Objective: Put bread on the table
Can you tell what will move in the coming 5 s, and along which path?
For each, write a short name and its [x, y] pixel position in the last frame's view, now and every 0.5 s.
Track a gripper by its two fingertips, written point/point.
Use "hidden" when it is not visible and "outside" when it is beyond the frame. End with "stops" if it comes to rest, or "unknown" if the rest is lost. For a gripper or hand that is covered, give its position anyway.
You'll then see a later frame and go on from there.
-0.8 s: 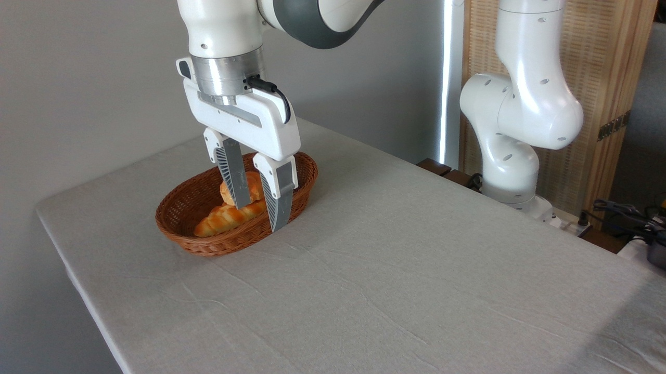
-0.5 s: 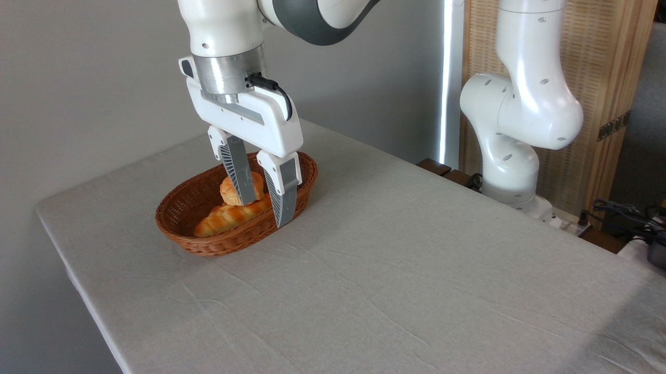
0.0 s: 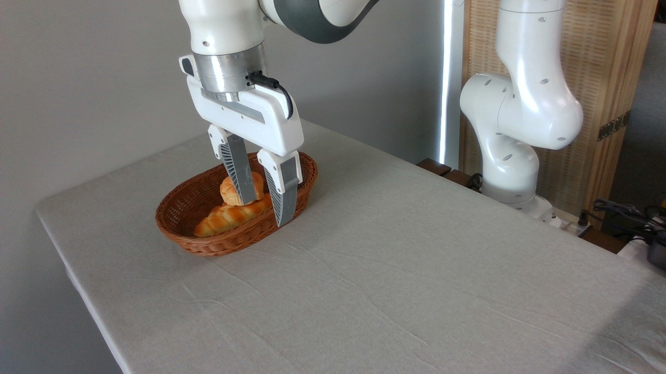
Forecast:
robot gripper: [248, 203]/[281, 226] [248, 203]/[282, 226] [248, 203]/[282, 226] [247, 202]/[282, 226] [247, 202]/[281, 225] [247, 202]/[281, 224] [247, 202]/[281, 224] [247, 202]/[281, 224] [245, 201]/[279, 223] [235, 189]/[264, 213] [220, 164]/[238, 187]

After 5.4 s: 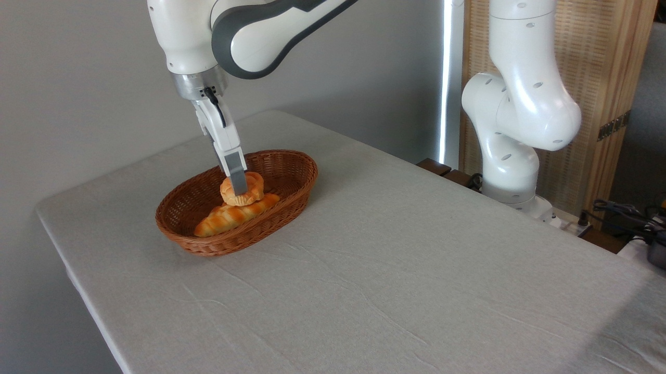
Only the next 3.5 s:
round bread bun: [241, 188] [243, 189] [245, 190] [243, 189] [240, 183] [255, 202] [273, 231] [285, 255]
robot gripper: [228, 172]/[241, 193] [233, 183]/[245, 202] [237, 193]/[248, 211] [235, 189]/[245, 207] [229, 180]/[241, 197] [241, 198]/[257, 216] [245, 215]/[267, 236] [237, 219]/[263, 243]

